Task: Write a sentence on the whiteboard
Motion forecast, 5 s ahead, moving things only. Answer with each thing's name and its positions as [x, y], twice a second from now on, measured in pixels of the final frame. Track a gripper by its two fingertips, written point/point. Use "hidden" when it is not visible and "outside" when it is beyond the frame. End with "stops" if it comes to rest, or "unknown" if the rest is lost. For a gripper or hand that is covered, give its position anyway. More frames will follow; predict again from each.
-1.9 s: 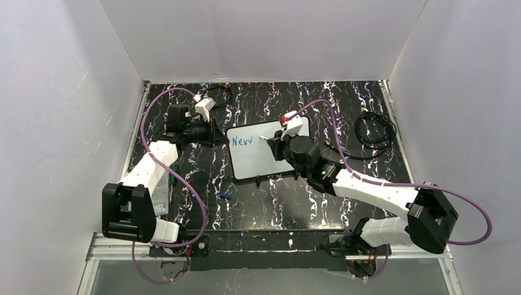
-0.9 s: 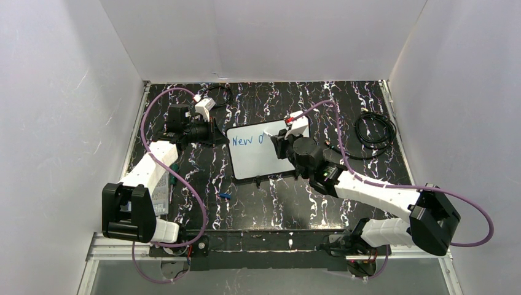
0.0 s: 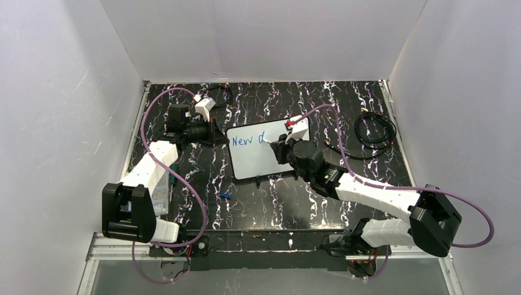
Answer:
right gripper: [270, 146]/[273, 143] [274, 144]/[277, 141] [274, 144]/[276, 141] [275, 145]/[277, 141] [276, 145]/[278, 142] [278, 142]/[280, 139] [279, 140]/[282, 137] [277, 142]/[280, 139] stops

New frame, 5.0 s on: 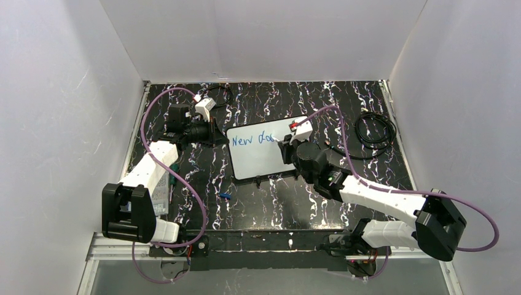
white marker pen: [281, 144] [285, 141] [287, 143] [288, 147] [288, 145] [289, 142] [293, 139] [291, 141] [291, 144] stops
right gripper: [278, 144]/[280, 141] [282, 141]/[284, 138] [284, 143]/[286, 140] [286, 147]/[288, 143] [286, 145]/[288, 142] [286, 142]/[289, 139] [290, 139]/[293, 135] [288, 141]/[291, 138] [288, 144]/[291, 141] stops

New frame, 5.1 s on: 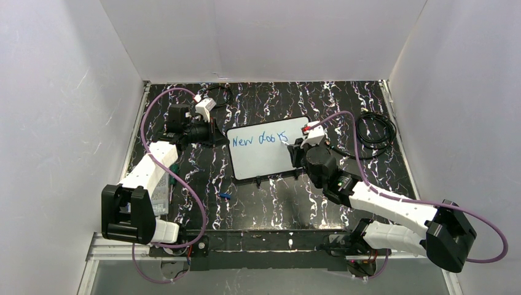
white marker pen: [291, 148] [281, 151] [277, 158] [277, 159] [278, 157] [278, 155] [281, 155] [282, 160] [285, 161] [283, 154] [285, 153]
right gripper: [287, 147]/[291, 144] [278, 152]/[280, 148] [273, 158]/[275, 155] [273, 160]/[275, 155] [275, 158]/[276, 154] [274, 155]/[276, 152] [277, 156]/[279, 152] [278, 161]/[281, 156] [281, 161]/[283, 156] [279, 154]/[281, 151] [281, 153]/[283, 149]

